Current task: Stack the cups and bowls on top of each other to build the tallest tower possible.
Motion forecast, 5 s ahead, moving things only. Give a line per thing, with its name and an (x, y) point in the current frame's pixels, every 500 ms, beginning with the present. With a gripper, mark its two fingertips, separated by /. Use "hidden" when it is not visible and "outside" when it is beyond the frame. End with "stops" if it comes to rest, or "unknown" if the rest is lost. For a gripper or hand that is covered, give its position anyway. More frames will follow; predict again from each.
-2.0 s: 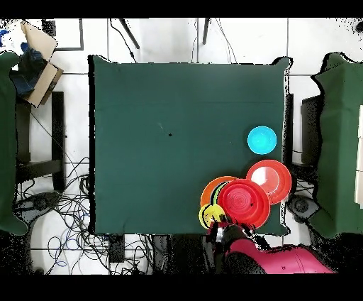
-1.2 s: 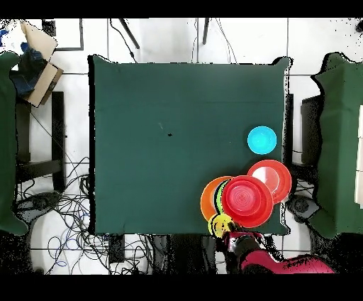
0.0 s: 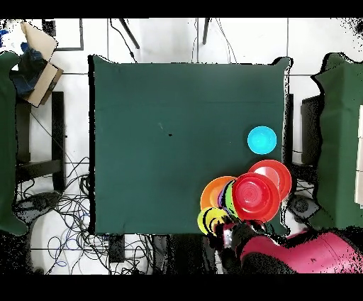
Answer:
yellow cup: (212, 220) (194, 203) (196, 184) (209, 179) (214, 179) (223, 179) (228, 180) (233, 182) (240, 186) (246, 189) (250, 187)
gripper: (231, 218)/(231, 218) (213, 199)/(213, 199) (211, 179)/(211, 179) (223, 173)/(223, 173) (226, 174)/(226, 174) (237, 174)/(237, 174) (244, 176)/(244, 176) (247, 176)/(247, 176) (255, 181)/(255, 181) (257, 185)/(257, 185) (254, 185)/(262, 183)

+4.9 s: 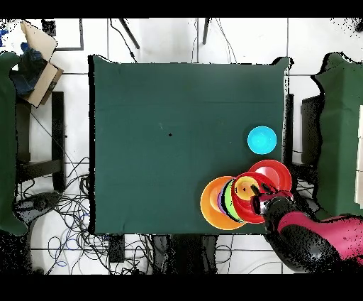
yellow cup: (247, 188) (282, 177) (276, 175) (278, 177) hidden hidden hidden (278, 178) stops
small red bowl: (250, 191) (271, 176) (271, 179) (272, 179) (272, 179) hidden hidden (272, 179) stops
red plate: (256, 197) (271, 182) (272, 182) (272, 182) (272, 182) hidden (272, 182) stops
green bowl: (246, 198) (238, 199) (225, 205) (231, 206) hidden (230, 203) stops
gripper: (257, 184)/(259, 184) (254, 185)/(266, 183) (255, 186)/(268, 184) (250, 183)/(264, 180) (215, 163)/(227, 158) (161, 133)/(172, 127) (155, 131)/(167, 125) (167, 145)/(179, 142) (165, 155)/(176, 153) (181, 157)/(192, 156) (180, 158)/(191, 157)

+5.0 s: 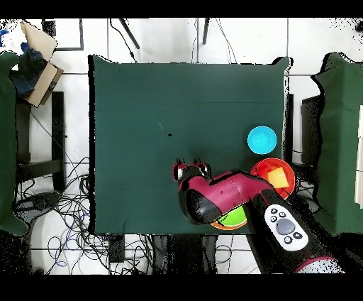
gripper: (180, 158)/(192, 157) (193, 160)/(205, 161) (210, 166)/(221, 168) (205, 167)/(216, 169) (221, 171)/(232, 174) (252, 180)/(265, 182) (266, 164)/(278, 163) (271, 158)/(282, 157) (272, 163)/(284, 162) (275, 175)/(288, 173) (260, 172)/(274, 169)

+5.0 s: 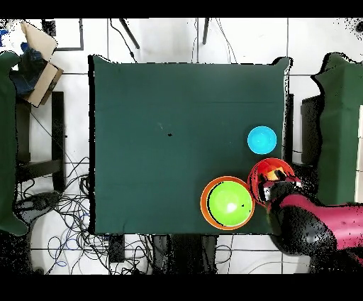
gripper: (260, 172)/(274, 169) (239, 166)/(251, 163) (236, 177)/(247, 174) (234, 181)/(245, 178) (241, 178)/(252, 177) (249, 175)/(261, 174) (245, 177)/(257, 175) (237, 179)/(248, 177) (234, 178)/(245, 176) (239, 177)/(250, 175) (252, 174)/(264, 173)

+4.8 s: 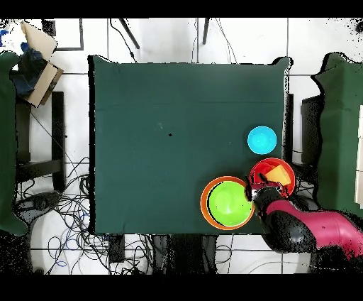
yellow cup: (278, 177) (278, 176) (278, 176) (275, 171) (272, 168) (275, 170) stops
red plate: (272, 181) (273, 181) (273, 181) (271, 177) (269, 174) stops
red plate: (272, 181) (273, 181) (273, 181) (271, 177) (269, 174) stops
gripper: (247, 175)/(258, 173) (253, 173)/(264, 172) (245, 168)/(255, 167) (247, 166)/(247, 166) (247, 166)/(247, 166) (252, 166)/(252, 166) (255, 166)/(266, 165) (255, 165)/(266, 164) (253, 163)/(264, 163) (241, 161)/(252, 159) (237, 162)/(248, 159)

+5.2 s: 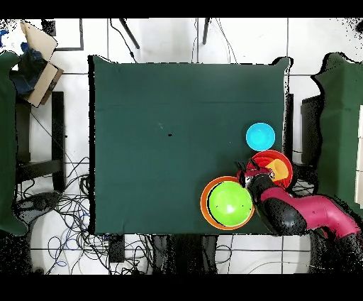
gripper: (239, 160)/(249, 159) (239, 156)/(249, 155) (228, 156)/(238, 154) (235, 166)/(245, 163) (252, 173)/(264, 171) (243, 176)/(254, 174) (231, 180)/(242, 177) (233, 180)/(244, 178) (239, 183)/(249, 181) (244, 190)/(254, 188) (244, 189)/(254, 186)

